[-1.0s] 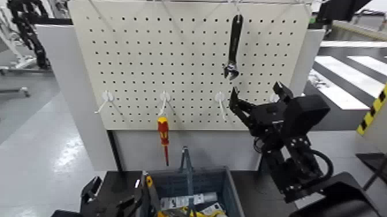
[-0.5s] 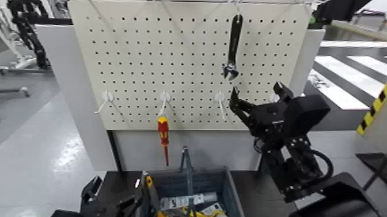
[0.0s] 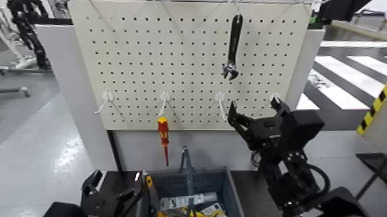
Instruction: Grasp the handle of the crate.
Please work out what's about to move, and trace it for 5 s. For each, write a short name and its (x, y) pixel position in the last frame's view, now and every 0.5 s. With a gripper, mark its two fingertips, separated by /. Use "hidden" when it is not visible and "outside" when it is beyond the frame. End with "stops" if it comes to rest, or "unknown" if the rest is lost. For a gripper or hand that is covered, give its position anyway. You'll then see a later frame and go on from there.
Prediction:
robot's left gripper: (101, 175)/(140, 178) (110, 168)/(145, 171) (123, 165)/(153, 168) (132, 169)/(155, 167) (140, 174)/(157, 168) (151, 172)/(161, 163) (164, 174)/(170, 162) (175, 178)/(176, 162) (182, 178)/(181, 160) (187, 177)/(184, 157) (195, 173)/(193, 160)
robot's right gripper: (234, 108)/(275, 103) (235, 129)/(274, 124) (237, 152)/(276, 146) (240, 171)/(280, 165) (242, 188)/(282, 183) (243, 199)/(283, 196) (246, 205)/(286, 203) (247, 209)/(288, 207) stops

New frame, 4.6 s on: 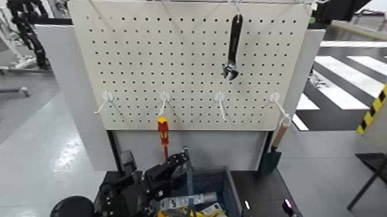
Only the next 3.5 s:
blue-gray crate with handle: (189, 196) (190, 196) (191, 197) (195, 199) (204, 202) (209, 205) (213, 206) (217, 206)
robot's left gripper: (187, 177)/(185, 157) (196, 172)/(194, 161) (197, 170)/(197, 169) (204, 173)/(203, 172) (213, 179)/(212, 178) (218, 186)/(218, 185) (224, 186)/(223, 185) (228, 187)/(228, 186)

